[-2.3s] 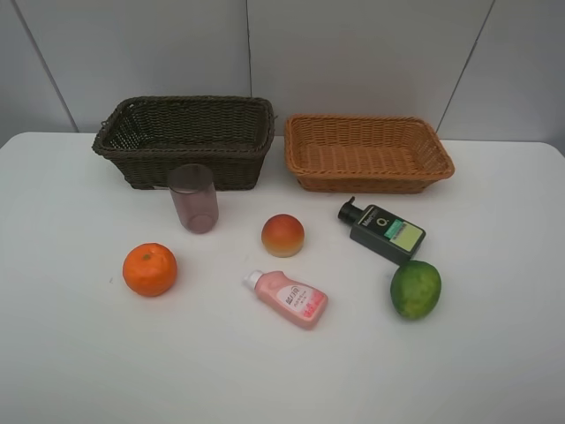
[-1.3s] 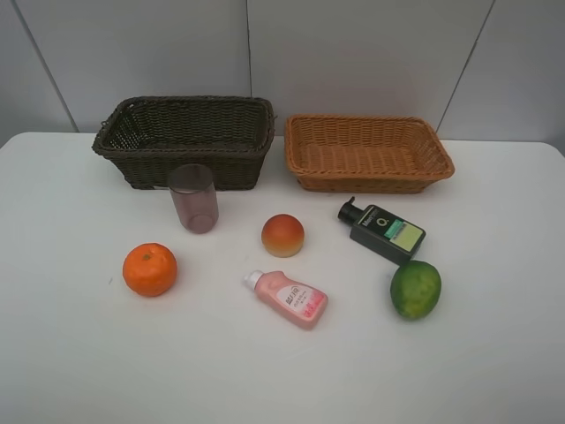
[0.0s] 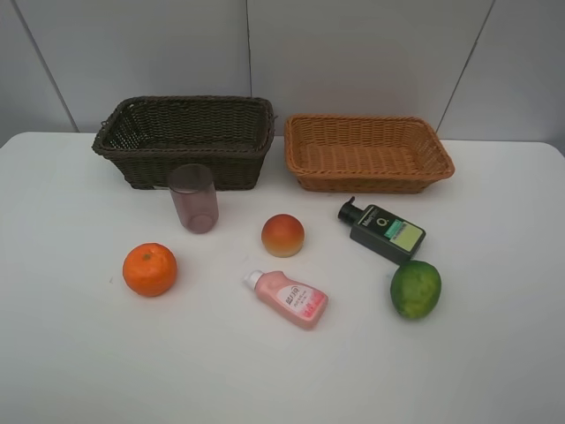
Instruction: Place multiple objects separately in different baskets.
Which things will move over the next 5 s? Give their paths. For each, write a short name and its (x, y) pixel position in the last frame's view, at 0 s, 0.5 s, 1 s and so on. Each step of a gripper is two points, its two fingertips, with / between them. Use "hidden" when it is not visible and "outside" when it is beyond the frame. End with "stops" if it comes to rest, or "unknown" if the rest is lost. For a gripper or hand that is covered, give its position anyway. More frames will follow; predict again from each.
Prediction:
green mango: (416, 290) (416, 290) (416, 290) (416, 290) (416, 290) (416, 290) (418, 291) (421, 292) (421, 291) (421, 275) (420, 203)
black robot gripper: outside (475, 217)/(522, 217) (410, 228)/(481, 233) (399, 246)/(469, 257) (393, 269)/(463, 283) (384, 283)/(453, 299) (386, 293)/(447, 306) (392, 299)/(443, 310) (391, 298)/(442, 309) (390, 284)/(441, 292) (387, 218)/(441, 213)

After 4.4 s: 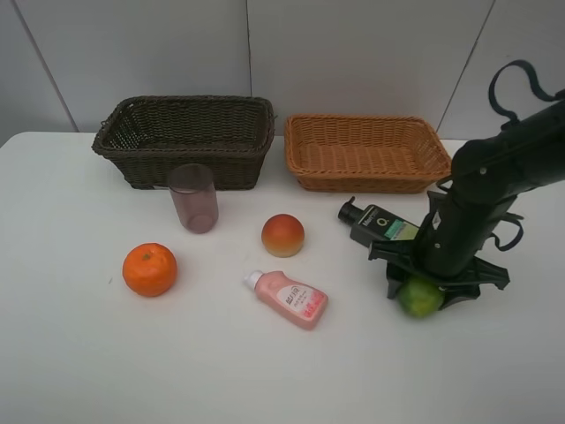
green mango: (420, 290) (423, 216) (389, 164) (357, 123) (349, 131) (341, 145) (337, 145) stops
black robot gripper: (390, 298)/(441, 308) (389, 230)/(444, 227) (361, 177)/(409, 172) (333, 133)/(376, 128) (328, 140)/(367, 136) (320, 151)/(359, 148) (314, 151)/(361, 147) (298, 152)/(354, 145) (257, 172)/(322, 165) (232, 189)/(303, 189) (240, 209)/(308, 212)

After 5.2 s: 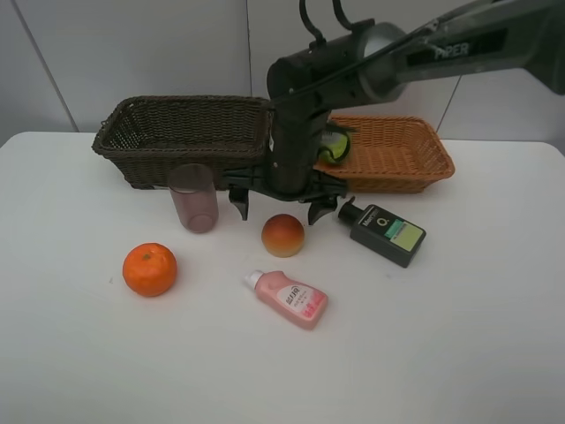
red-orange peach: (282, 235) (282, 235) (282, 235) (282, 235) (282, 236) (282, 238) (307, 207) (356, 163) (381, 137) (380, 140) (378, 143)
black robot gripper: (245, 219)/(311, 223) (247, 227)/(310, 231) (250, 234)/(310, 239) (255, 241)/(308, 246) (260, 245)/(303, 248) (260, 246)/(304, 248) (285, 218)/(329, 212) (334, 177)/(379, 164) (360, 148)/(403, 140) (358, 149)/(399, 140) (356, 149)/(396, 140)

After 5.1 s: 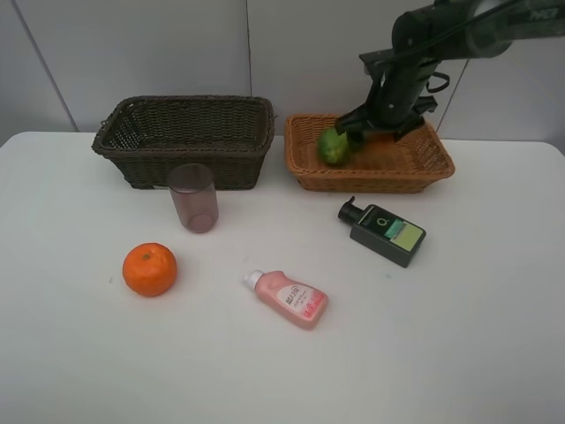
red-orange peach: (378, 144) (375, 149) (372, 153) (370, 157) (370, 157) hidden hidden hidden hidden hidden hidden
pink bottle with white cap: (289, 298) (289, 298) (289, 298) (289, 298) (289, 298) (289, 298) (289, 292) (293, 290) (297, 288) (298, 286) (290, 254)
black robot gripper: (356, 149)/(395, 140) (320, 163)/(365, 142) (285, 177)/(334, 145) (248, 201)/(302, 157) (259, 284)/(304, 233) (280, 322)/(314, 273) (294, 314)/(314, 277) (291, 315)/(311, 278) (289, 315)/(308, 280) (287, 314)/(307, 279) (276, 280)/(298, 247)

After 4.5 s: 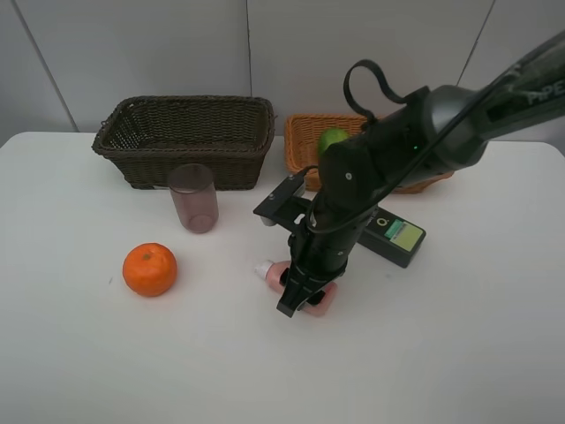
pink bottle with white cap: (298, 287) (290, 256) (250, 163) (201, 97) (169, 60) (168, 72) (185, 89) (204, 110) (176, 139) stops
black robot gripper: (288, 315)/(307, 280) (277, 281)/(299, 249) (231, 178)/(254, 152) (172, 112)/(202, 93) (136, 79)/(169, 64) (139, 98)/(169, 80) (158, 116)/(185, 97) (175, 126)/(203, 112) (194, 122)/(189, 94) (252, 160)/(279, 124) (301, 181)/(346, 147)

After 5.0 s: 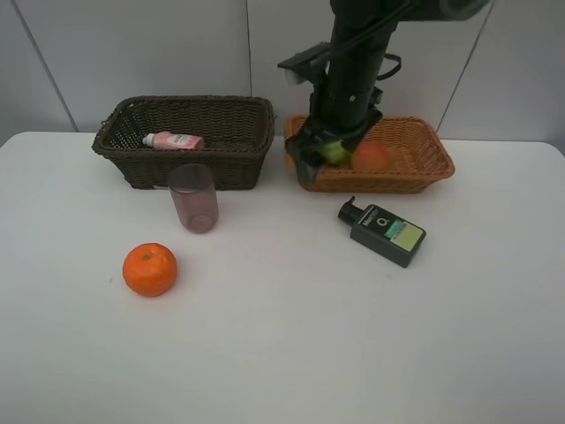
black pump bottle: (384, 232) (384, 232) (384, 232) (383, 232) (383, 232) (382, 233) (380, 233) (375, 230) (326, 191) (236, 124) (196, 65)
black robot gripper: (305, 183)/(350, 148) (371, 226)/(402, 191) (393, 250)/(415, 218) (395, 256)/(415, 223) (382, 256)/(406, 223) (380, 259)/(403, 224) (381, 261)/(402, 226) (373, 256)/(397, 222) (319, 215)/(346, 183) (227, 147)/(252, 117) (181, 99)/(208, 72)

